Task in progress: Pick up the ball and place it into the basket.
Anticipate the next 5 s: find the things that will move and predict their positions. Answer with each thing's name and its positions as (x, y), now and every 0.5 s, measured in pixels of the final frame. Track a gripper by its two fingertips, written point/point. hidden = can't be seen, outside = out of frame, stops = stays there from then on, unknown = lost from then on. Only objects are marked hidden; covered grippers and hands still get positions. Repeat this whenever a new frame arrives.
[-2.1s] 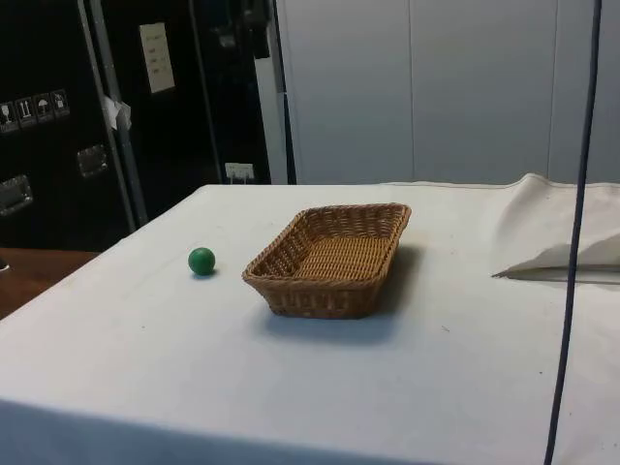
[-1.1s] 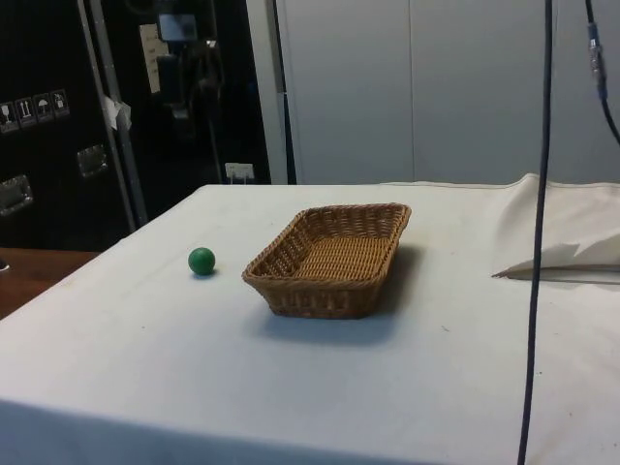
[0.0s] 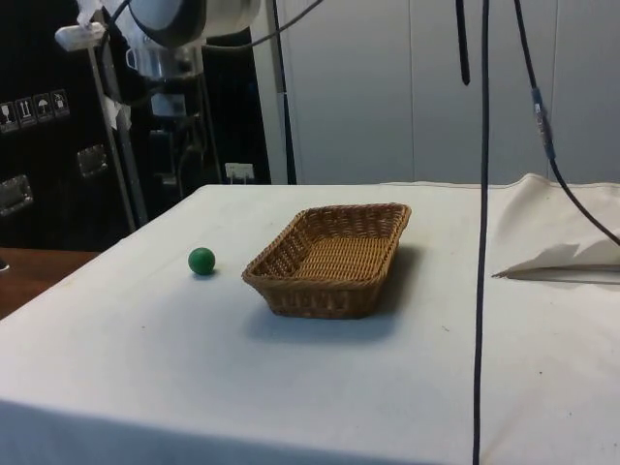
green ball: (201, 261) (201, 261) (201, 261) (201, 261) (203, 255) (206, 241) (215, 212) (227, 180) (250, 160) (278, 159) (297, 176)
black robot gripper: (171, 201)/(196, 184) (176, 227)/(200, 207) (184, 256)/(208, 236) (188, 269)/(209, 250) (191, 269)/(209, 252) (194, 255)/(211, 240) (202, 225)/(218, 211) (213, 192)/(230, 179) (237, 171)/(254, 159) (264, 171)/(281, 159) (285, 189)/(300, 176)

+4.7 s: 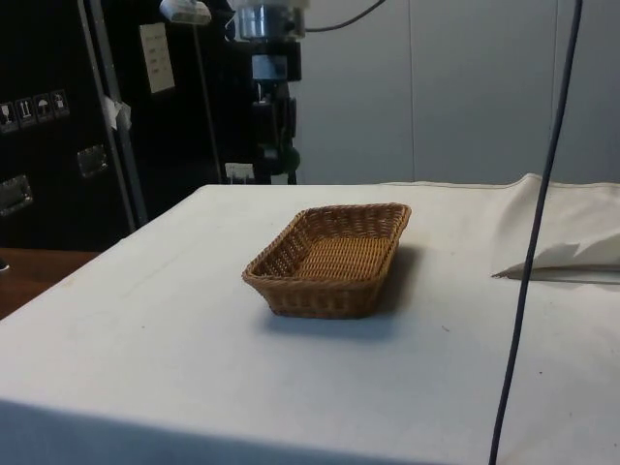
green ball: (287, 160) (303, 187) (318, 215) (331, 241) (331, 256) stops
black robot gripper: (274, 172)/(290, 160) (292, 201)/(306, 186) (306, 229)/(321, 213) (318, 254)/(332, 237) (316, 262)/(332, 243) (311, 255)/(331, 234) (299, 228)/(317, 210) (288, 208)/(304, 191) (277, 192)/(292, 176) (266, 177)/(279, 160) (260, 168)/(271, 150)

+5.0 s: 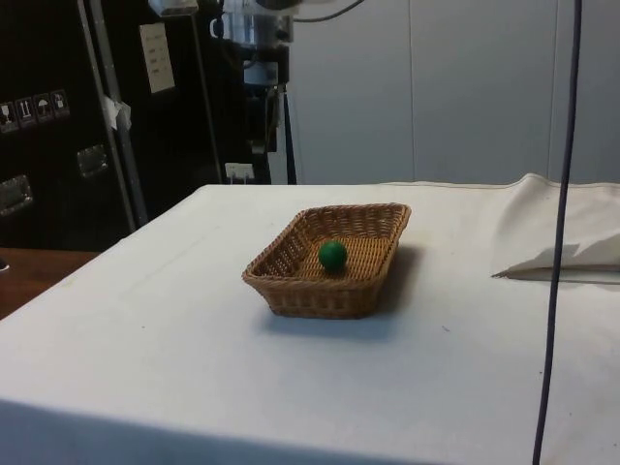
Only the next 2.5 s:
black robot gripper: (260, 168)/(271, 150) (239, 153)/(255, 137) (232, 137)/(252, 122) (227, 123)/(252, 109) (233, 115)/(260, 102) (242, 112)/(268, 101)

